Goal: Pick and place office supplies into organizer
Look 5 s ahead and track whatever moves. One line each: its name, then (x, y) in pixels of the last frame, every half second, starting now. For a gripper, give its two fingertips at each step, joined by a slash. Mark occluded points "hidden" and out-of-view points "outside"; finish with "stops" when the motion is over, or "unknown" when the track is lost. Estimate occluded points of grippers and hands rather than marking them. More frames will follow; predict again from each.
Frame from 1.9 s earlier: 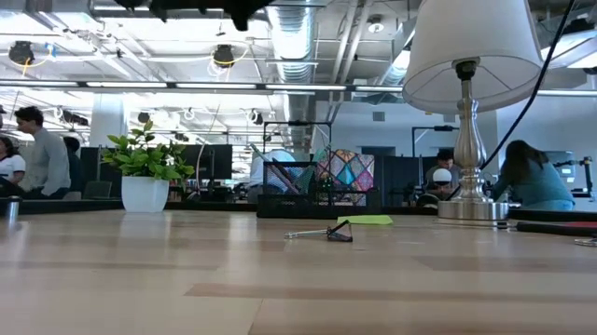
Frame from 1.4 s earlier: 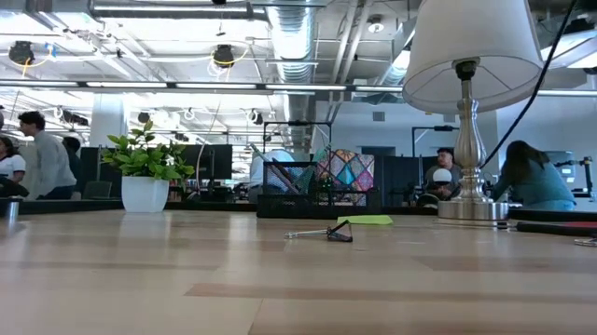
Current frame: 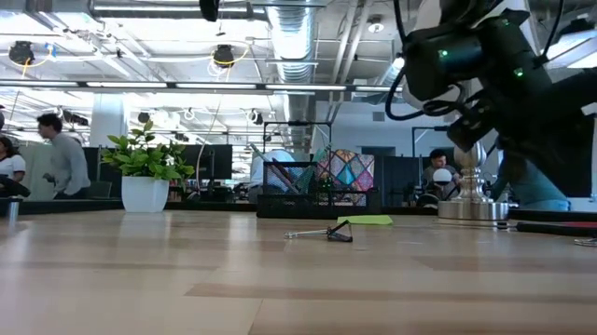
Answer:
red and black scissors: (564, 228) (564, 228) (564, 228) (568, 229) (540, 211) (464, 167) (387, 123) (331, 57) (297, 20) (293, 23) (283, 17)
large black binder clip: (591, 241) (591, 241) (591, 241) (591, 241) (588, 240) (579, 239) (570, 237) stops
robot's left gripper: outside outside outside outside outside (253, 1)/outside (250, 8)/outside outside outside (279, 16)/(266, 18) (279, 27)/(268, 32)
robot's right gripper: (593, 197)/(582, 198) outside outside outside outside (547, 189)/(548, 190) (391, 101)/(391, 103) outside outside outside outside

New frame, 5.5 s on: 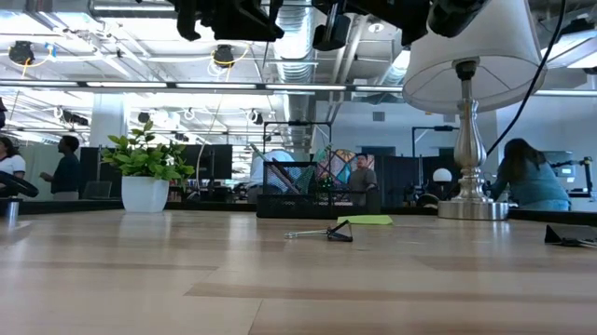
red and black scissors: (273, 11) (268, 18) (264, 15) (266, 9) (270, 7) (288, 59) (305, 111) (319, 144) (328, 168) (328, 175) (327, 182)
black mesh desk organizer: (315, 194) (315, 194) (315, 194) (315, 194) (315, 194) (315, 194) (315, 194) (310, 194) (305, 194) (300, 194) (295, 194)
green sticky note pad: (365, 220) (365, 220) (365, 220) (365, 220) (365, 220) (365, 220) (365, 220) (364, 220) (362, 220) (356, 220) (351, 220)
robot's left gripper: (282, 35)/(276, 37) (277, 42)/(274, 44) (274, 31)/(273, 32) (279, 31)/(278, 32) (277, 32)/(277, 32) (312, 102)/(312, 102) (308, 146)/(308, 146) (300, 164)/(301, 163) (296, 169)/(299, 167) stops

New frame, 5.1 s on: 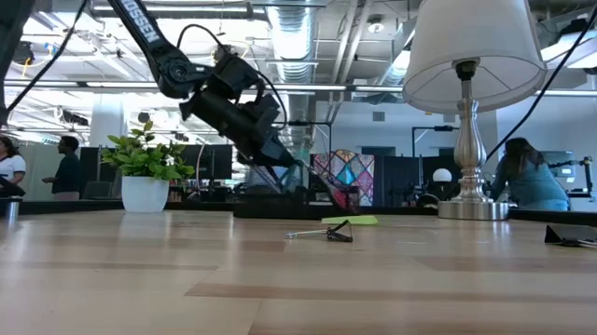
red and black scissors: (327, 183) (326, 185) (324, 188) (324, 188) (326, 187) (327, 185) (327, 184) (328, 178) (325, 163) (316, 122) (295, 53)
robot's left gripper: (291, 168)/(292, 166) (279, 132)/(284, 127) (274, 135)/(281, 127) (271, 140)/(278, 133) (276, 140)/(284, 132) (289, 148)/(296, 140) (291, 145)/(294, 142) (299, 132)/(299, 132) (298, 109)/(298, 109) (295, 86)/(295, 86) (262, 22)/(262, 22)
robot's right gripper: outside outside outside outside outside outside outside outside outside (324, 76)/(335, 89) (333, 43)/(343, 55)

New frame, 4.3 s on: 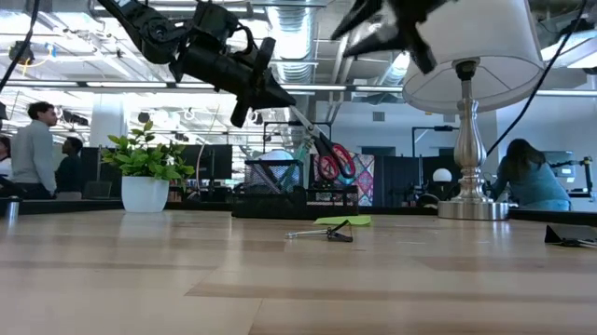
red and black scissors: (325, 150) (303, 81) (285, 20) (280, 0) (279, 2) (278, 3) (280, 11) (304, 31) (343, 42) (346, 46) (331, 75)
robot's left gripper: (295, 102)/(295, 102) (279, 42)/(279, 42) outside outside outside outside outside (237, 15)/(236, 6) (229, 14)/(229, 3) (229, 17)/(229, 6) (214, 2)/outside
robot's right gripper: (331, 40)/(341, 55) (326, 70)/(337, 83) outside/(344, 7) outside outside/(308, 13) (298, 4)/(300, 14) (301, 14)/(302, 18) (324, 24)/(325, 27) (369, 44)/(371, 47) (359, 36)/(362, 39) (335, 69)/(338, 71)

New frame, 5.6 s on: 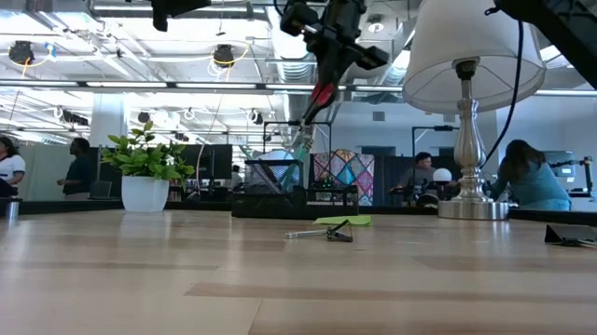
red and black scissors: (312, 110) (293, 133) (275, 141) (272, 134) (275, 129) (295, 131) (296, 133) (289, 138) (285, 141) stops
robot's left gripper: (210, 2)/outside (210, 2)/outside (210, 3)/outside (210, 3)/outside (210, 3)/outside (210, 3)/outside (210, 3)/outside (210, 8)/(212, 0) (210, 11)/(212, 4) (209, 28)/(210, 18) (214, 6)/outside
robot's right gripper: (322, 92)/(325, 93) (302, 114)/(305, 115) (279, 120)/(287, 124) (274, 109)/(281, 113) (283, 95)/(288, 98) (302, 99)/(304, 100) (303, 100)/(306, 101) (283, 92)/(289, 96) (268, 54)/(269, 55) outside outside

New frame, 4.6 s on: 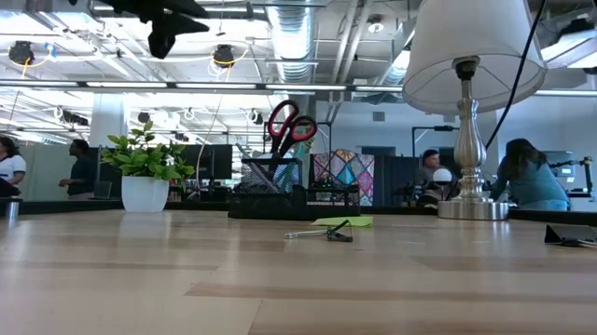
robot's left gripper: (208, 28)/(208, 16) outside outside outside outside outside outside outside outside outside outside
robot's right gripper: outside outside outside outside outside outside outside outside outside/(337, 11) (282, 129)/(302, 132) (316, 100)/(335, 102)

